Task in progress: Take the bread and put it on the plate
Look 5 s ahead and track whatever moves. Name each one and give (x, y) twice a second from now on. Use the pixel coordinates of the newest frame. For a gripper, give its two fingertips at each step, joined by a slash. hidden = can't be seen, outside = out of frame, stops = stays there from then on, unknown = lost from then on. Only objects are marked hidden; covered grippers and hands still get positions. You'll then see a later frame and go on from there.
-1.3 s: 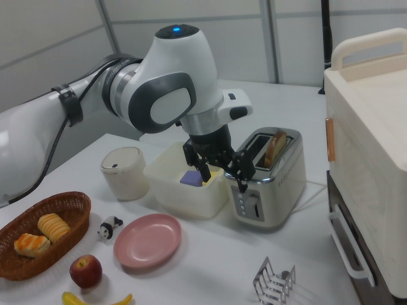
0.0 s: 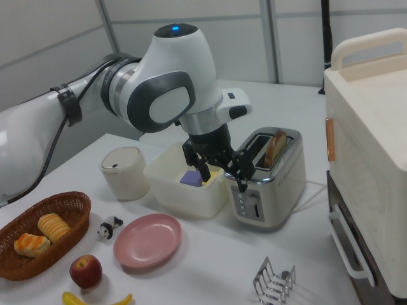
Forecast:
slice of bread: (274, 155) (274, 155) (274, 155) (274, 155) (274, 155) (273, 155) (273, 155) (274, 154) (275, 137) (277, 120) (276, 104)
gripper: (244, 189)/(210, 180) (242, 188)/(208, 180) (250, 180)/(217, 172) (258, 167)/(229, 155) (272, 158)/(245, 145) (282, 157)/(256, 145) (276, 155)/(265, 150) (276, 151)/(268, 146) (273, 147)/(270, 145) (271, 135)/(269, 133) (273, 94)/(270, 92)

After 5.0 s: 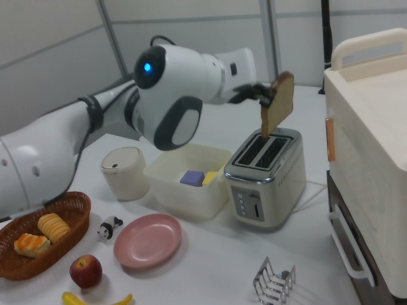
slice of bread: (278, 104) (235, 128) (211, 159) (187, 190) (164, 218) (155, 221) (147, 225) (137, 223) (134, 226) (140, 236) (145, 244)
gripper: (273, 95)/(271, 93) (236, 114)/(233, 112) (198, 153)/(196, 152) (175, 181)/(173, 180) (173, 200)/(171, 199) (162, 207)/(159, 206) (155, 208)/(153, 207) (144, 206)/(142, 205) (137, 205)/(134, 204) (152, 214)/(134, 208) (182, 202)/(155, 193)

